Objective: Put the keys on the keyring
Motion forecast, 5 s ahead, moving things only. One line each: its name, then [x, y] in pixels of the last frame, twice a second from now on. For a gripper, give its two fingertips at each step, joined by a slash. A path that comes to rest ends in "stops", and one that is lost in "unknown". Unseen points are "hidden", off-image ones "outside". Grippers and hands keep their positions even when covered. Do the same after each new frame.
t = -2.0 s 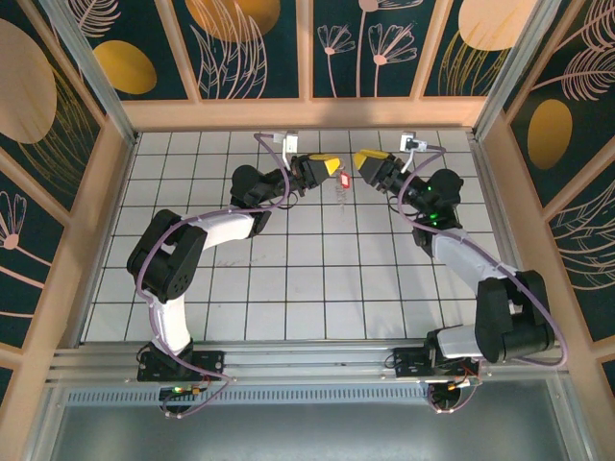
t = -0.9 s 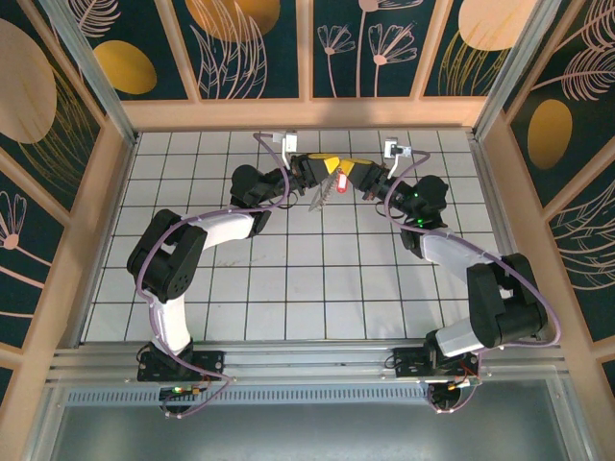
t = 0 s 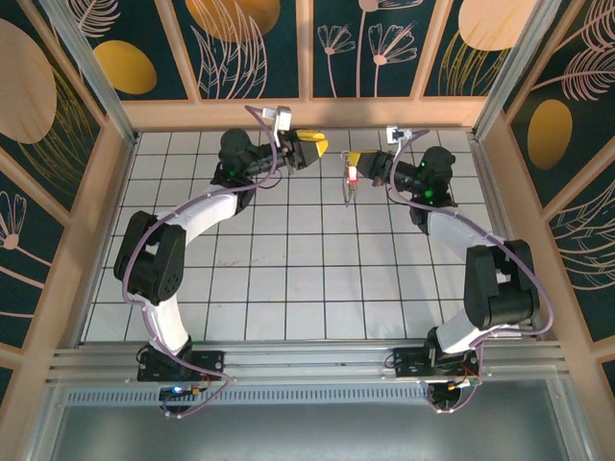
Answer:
metal keyring with clips: [349, 183] [337, 186] [333, 185] [337, 190] [336, 191] [336, 191] [337, 191] [338, 190] [336, 190] stops
key with red tag: [353, 174] [349, 178] [346, 180] [344, 181] [344, 181] [344, 181] [343, 180] stops
robot's left gripper: [323, 137]/[327, 142] [329, 146]/[332, 152] [332, 155]/[334, 160] [333, 154]/[334, 158] [334, 158]/[334, 160] [336, 161]/[336, 163] [336, 162]/[336, 162] [335, 166]/[335, 166] [338, 161]/[338, 161] stops
robot's right gripper: [351, 155]/[351, 155] [345, 160]/[345, 160] [340, 163]/[340, 163] [339, 163]/[339, 163] [339, 163]/[339, 163] [338, 163]/[338, 163] [338, 163]/[338, 163] [340, 171]/[342, 169] [341, 178]/[344, 174] [342, 178]/[342, 177] [342, 180]/[342, 180]

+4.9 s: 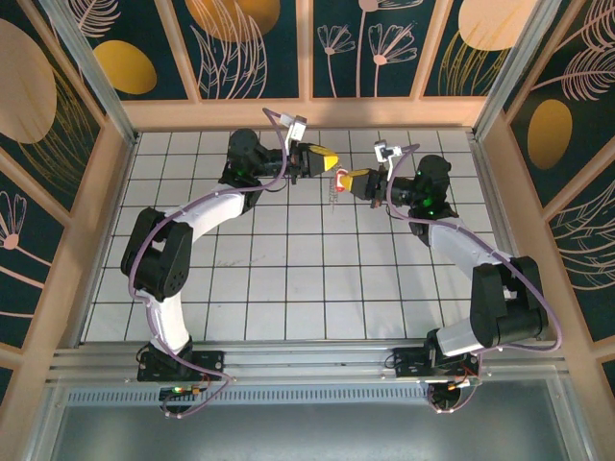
metal keyring with clips: [334, 188] [326, 184] [318, 180] [337, 192] [330, 181] [334, 185] stops
robot's right gripper: [342, 179]/[342, 179] [342, 181]/[342, 181] [330, 180]/[330, 180] [340, 186]/[343, 183] [359, 184]/[364, 180] [361, 160]/[365, 158] [345, 154]/[347, 152] [343, 154]/[345, 152] [343, 154]/[345, 152] [341, 155]/[343, 153] [339, 151]/[339, 151]

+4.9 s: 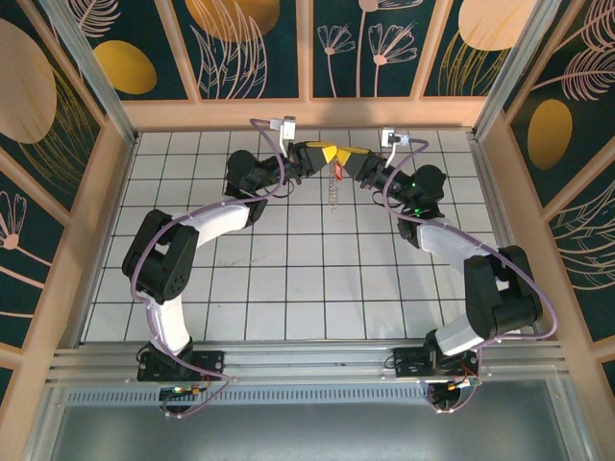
robot's left gripper: [336, 149]/[336, 149] [335, 147]/[336, 150] [321, 134]/[324, 138] [326, 145]/[328, 151] [331, 156]/[333, 160] [335, 161]/[336, 164] [336, 159]/[336, 160] [335, 161]/[335, 161] [333, 155]/[333, 155] stops
robot's right gripper: [339, 151]/[340, 150] [343, 152]/[343, 152] [350, 151]/[350, 151] [345, 157]/[345, 157] [339, 158]/[339, 158] [339, 159]/[339, 158] [339, 159]/[339, 159] [338, 160]/[340, 157] [353, 167]/[357, 162] [343, 172]/[347, 165] [343, 169]/[343, 169]

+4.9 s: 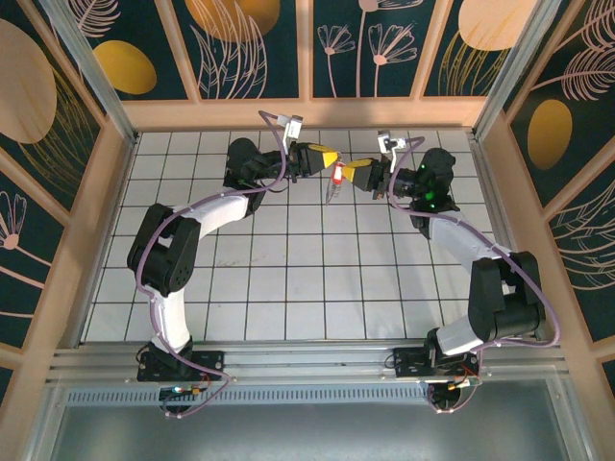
metal keyring with clips: [333, 181] [330, 180] [327, 178] [324, 177] [321, 172] [326, 177] [332, 180] [337, 179] [335, 178] [332, 176] [329, 177]
robot's right gripper: [344, 169]/[344, 168] [343, 172]/[343, 172] [343, 173]/[343, 173] [335, 173]/[336, 173] [332, 172]/[332, 171] [339, 173]/[340, 172] [346, 177]/[350, 172] [362, 163]/[368, 159] [350, 151]/[354, 150] [344, 150]/[348, 149] [341, 149]/[344, 148]

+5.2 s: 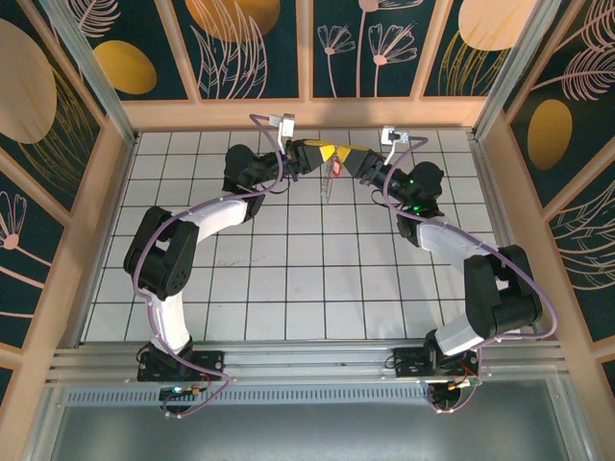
metal keyring with clips: [329, 179] [337, 171] [346, 163] [343, 163] [333, 169] [326, 170] [325, 168] [325, 170] [328, 171] [331, 171] [335, 170]
key with red tag: [336, 166] [343, 159] [350, 151] [348, 150] [339, 154] [334, 157] stops
robot's left gripper: [333, 148]/[333, 148] [333, 147]/[333, 147] [321, 130]/[323, 135] [322, 123]/[325, 129] [326, 134]/[328, 139] [327, 139]/[329, 143] [331, 143]/[332, 144] [332, 148]/[333, 148] [333, 142]/[333, 142] stops
robot's right gripper: [340, 149]/[342, 148] [338, 148]/[338, 148] [352, 138]/[352, 138] [348, 131]/[348, 131] [335, 140]/[335, 140] [334, 141]/[334, 141] [334, 141]/[334, 141] [340, 146]/[343, 143] [345, 156]/[349, 152] [340, 156]/[343, 151] [341, 156]/[345, 149]

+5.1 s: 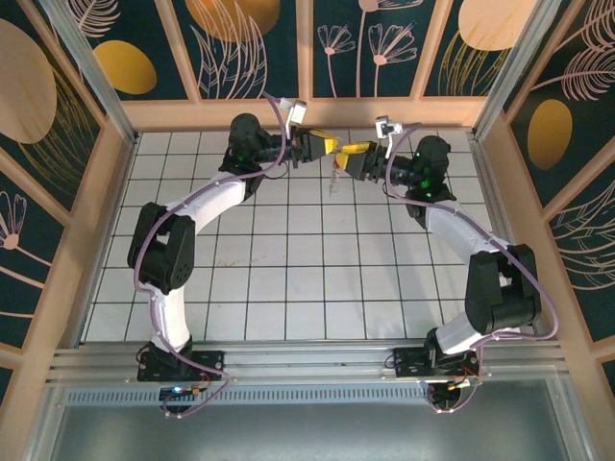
metal keyring with clips: [335, 170] [336, 169] [330, 168] [326, 165] [322, 161] [321, 159] [321, 159] [325, 164] [329, 161] [327, 158] [327, 157]
key with red tag: [337, 159] [340, 155] [338, 154] [333, 158] [328, 158] [326, 158] [326, 157] [333, 157] [332, 152] stops
robot's left gripper: [336, 142]/[336, 142] [336, 140]/[336, 140] [335, 139]/[335, 140] [335, 141]/[335, 141] [334, 140]/[334, 141] [332, 140]/[332, 140] [331, 138]/[331, 138] [333, 137]/[333, 137] [331, 132]/[331, 132] [326, 130]/[327, 130] [326, 129]/[326, 130]
robot's right gripper: [338, 156]/[343, 149] [337, 159]/[339, 157] [338, 163]/[338, 162] [332, 170]/[332, 169] [328, 168]/[328, 168] [321, 167]/[321, 167] [323, 167]/[324, 166] [331, 171]/[335, 168] [351, 159]/[357, 155] [356, 127]/[360, 129] [341, 123]/[344, 126]

